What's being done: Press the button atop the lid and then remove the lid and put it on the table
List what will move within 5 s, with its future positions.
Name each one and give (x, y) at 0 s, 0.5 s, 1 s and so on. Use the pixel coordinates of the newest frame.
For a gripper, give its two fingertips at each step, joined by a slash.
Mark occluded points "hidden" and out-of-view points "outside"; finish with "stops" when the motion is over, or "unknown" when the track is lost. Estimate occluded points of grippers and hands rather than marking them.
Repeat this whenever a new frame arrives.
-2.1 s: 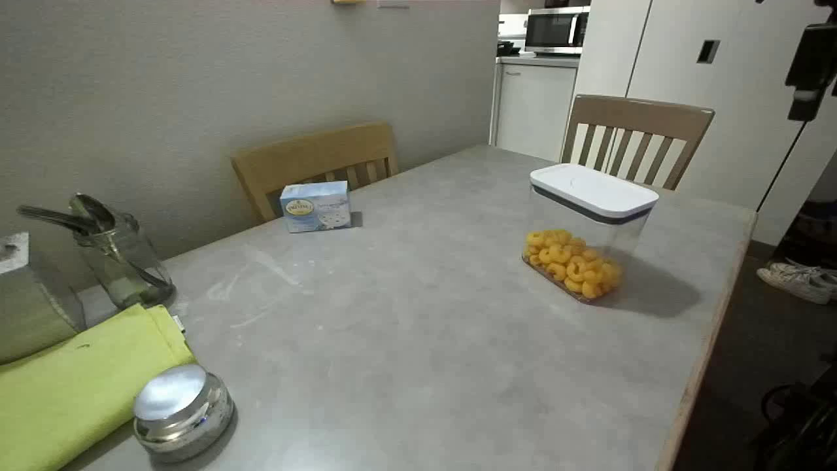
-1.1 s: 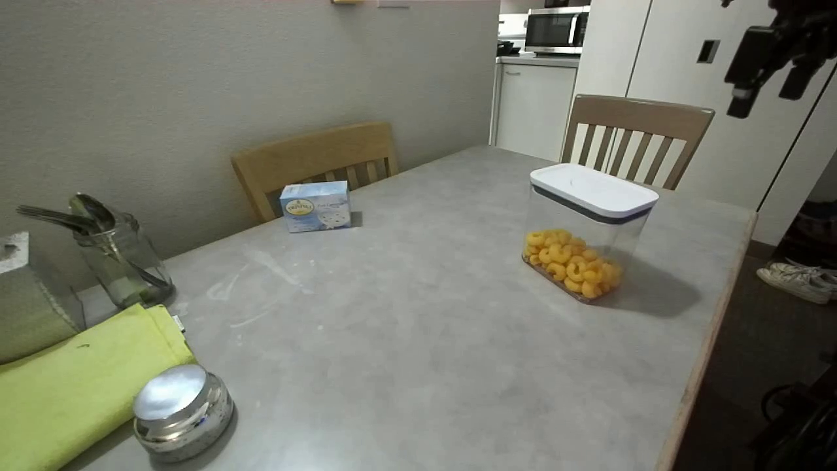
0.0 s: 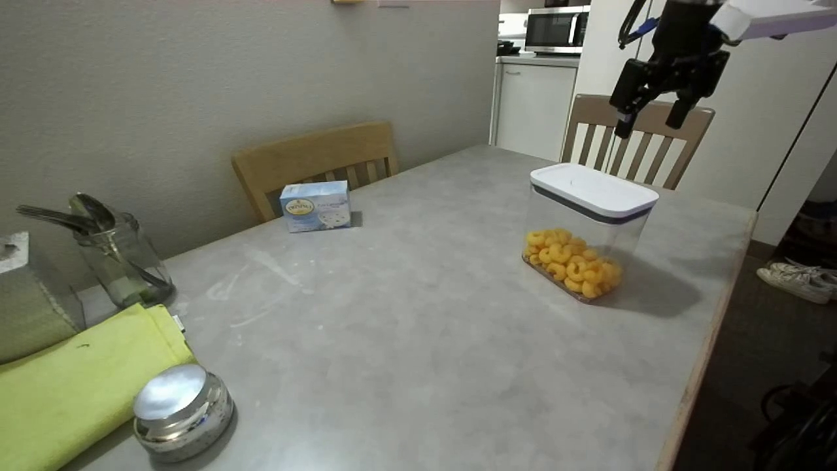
gripper: (668, 127)/(622, 136) (635, 134)/(590, 143) (601, 148)/(570, 157) (590, 163)/(582, 165) (584, 166)/(583, 166) (587, 184)/(587, 184) (584, 187)/(584, 187) (584, 187)/(583, 187) (583, 186)/(583, 186) (587, 181)/(586, 181) (580, 150)/(580, 150)

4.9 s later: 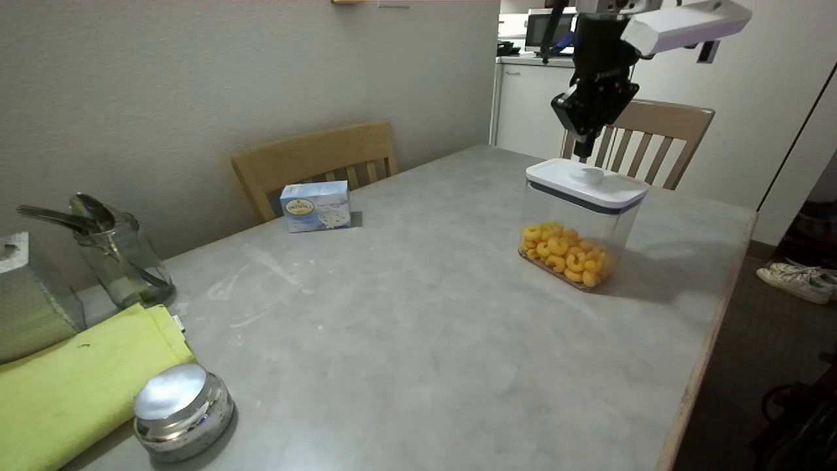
gripper: (581, 155)/(580, 155) (579, 131)/(578, 132) (594, 142)/(572, 149) (596, 154)/(557, 167) (590, 153)/(562, 166) (585, 153)/(565, 168) (580, 160)/(567, 172) (575, 171)/(565, 179) (575, 171)/(565, 179) (582, 172)/(568, 183) (589, 176)/(574, 185)

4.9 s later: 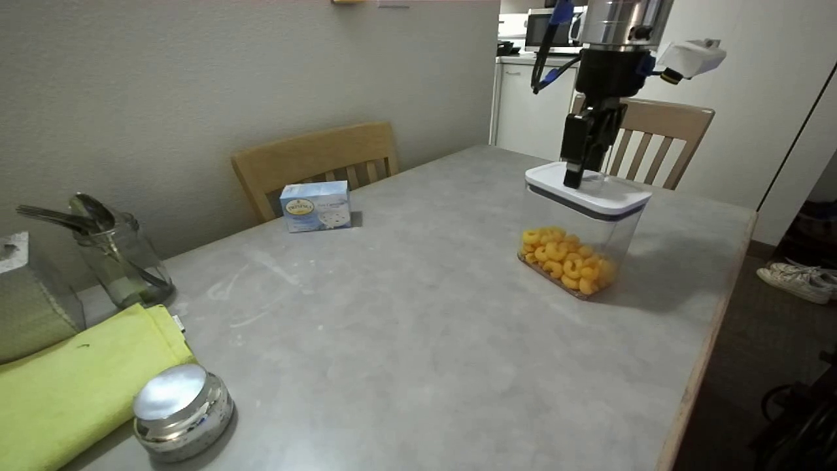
white lid with push button: (587, 191) (593, 196) (596, 191) (592, 171) (581, 139) (549, 129) (512, 165) (475, 224) (468, 279) (462, 289) (461, 288)
gripper: (587, 174)/(572, 185) (592, 180)/(575, 189) (595, 173)/(578, 184) (591, 153)/(576, 165) (582, 121)/(567, 133) (548, 107)/(533, 121) (513, 140)/(495, 154) (476, 199)/(456, 214) (471, 258)/(451, 273) (465, 269)/(447, 284) (465, 260)/(442, 279)

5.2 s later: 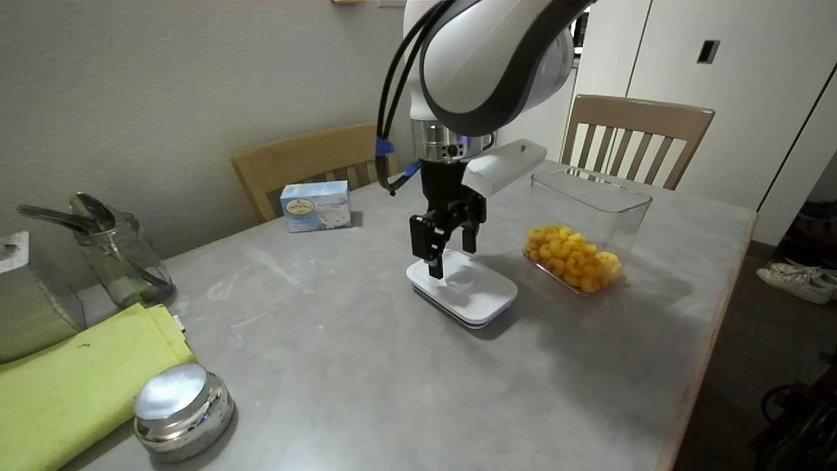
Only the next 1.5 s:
gripper: (466, 251)/(438, 275) (462, 226)/(428, 250) (456, 194)/(422, 217) (456, 179)/(422, 201)

